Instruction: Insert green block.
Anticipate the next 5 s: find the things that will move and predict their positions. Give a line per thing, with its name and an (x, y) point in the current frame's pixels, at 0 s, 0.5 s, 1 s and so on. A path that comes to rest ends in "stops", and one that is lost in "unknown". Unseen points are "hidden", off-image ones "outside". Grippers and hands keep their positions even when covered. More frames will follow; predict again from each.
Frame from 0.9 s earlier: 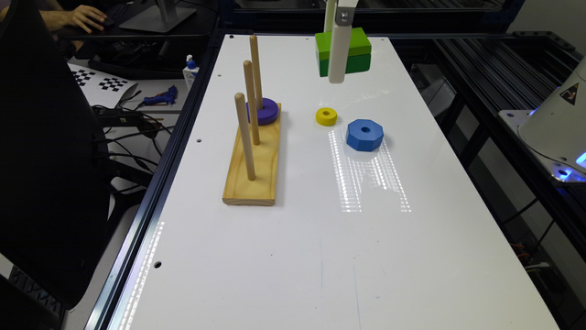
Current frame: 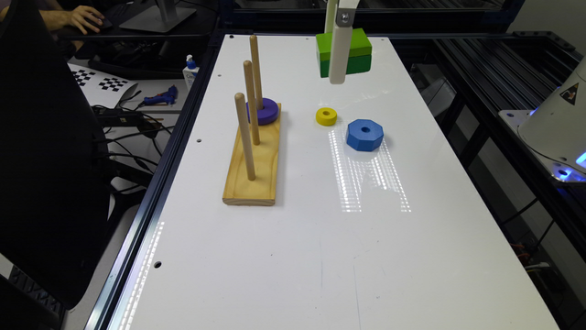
green block: (344, 53) (344, 53) (344, 53) (339, 53) (324, 56) (296, 59) (270, 61) (252, 62) (248, 69) (249, 79) (249, 82)
gripper: (336, 73) (336, 73) (336, 73) (334, 71) (319, 77) (299, 79) (274, 83) (258, 84) (255, 90) (255, 99) (256, 101)

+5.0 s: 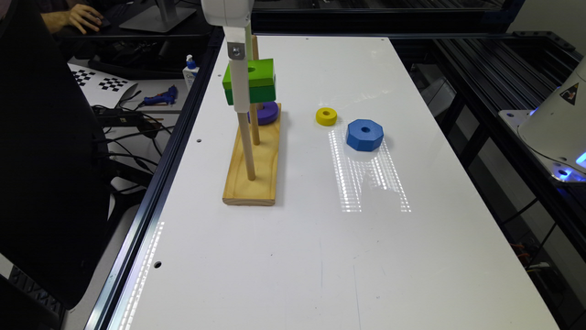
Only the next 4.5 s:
green block: (249, 82) (249, 82) (248, 82) (247, 79) (246, 78) (244, 78) (240, 79) (238, 89) (238, 94) (240, 116)
gripper: (256, 101) (256, 101) (255, 101) (254, 98) (254, 98) (251, 97) (248, 99) (247, 107) (246, 111) (248, 130)

